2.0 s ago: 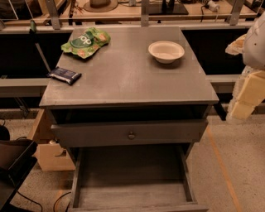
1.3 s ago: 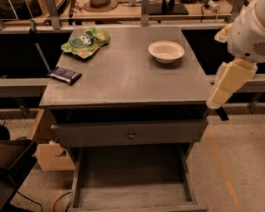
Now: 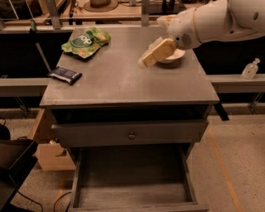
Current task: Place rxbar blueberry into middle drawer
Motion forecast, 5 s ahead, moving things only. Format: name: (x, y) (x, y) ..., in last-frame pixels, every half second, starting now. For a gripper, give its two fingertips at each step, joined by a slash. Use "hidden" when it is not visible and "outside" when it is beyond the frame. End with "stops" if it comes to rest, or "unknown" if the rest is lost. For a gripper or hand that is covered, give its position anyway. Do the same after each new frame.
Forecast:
robot gripper: (141, 65)/(158, 20) (136, 67)/(153, 23) (120, 69)/(138, 30) (101, 72)/(119, 38) (85, 75)/(105, 44) (71, 78)/(92, 48) (58, 82)/(80, 53) (55, 86)/(77, 59) (54, 84)/(73, 61) (55, 79)/(69, 64) (57, 75)/(65, 67)

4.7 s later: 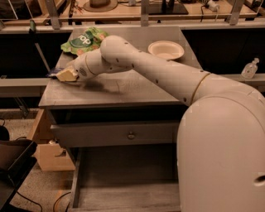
blue rxbar snack bar: (63, 75) (64, 74) (64, 74) (64, 74) (67, 74) (76, 72) (95, 67) (116, 73) (138, 102) (154, 128) (156, 142)
robot gripper: (57, 76)/(66, 66) (58, 75)/(65, 67) (58, 74)/(65, 68) (58, 74)/(65, 68) (61, 74)/(68, 68) (70, 73)/(77, 66) (89, 69)/(98, 60) (108, 76)/(119, 64) (131, 106)/(142, 94) (148, 131)/(159, 121) (150, 146)/(161, 136)

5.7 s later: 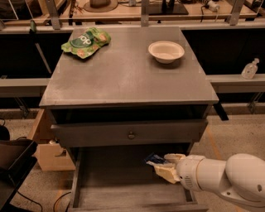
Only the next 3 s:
blue rxbar snack bar: (159, 162) (146, 163) (135, 166) (136, 177) (140, 187) (140, 187) (138, 190)
robot gripper: (154, 166)/(164, 157) (141, 167)/(152, 158) (130, 169)/(140, 160) (132, 181)/(140, 171) (138, 190)/(145, 181) (139, 190)/(146, 182) (137, 193)/(144, 183)

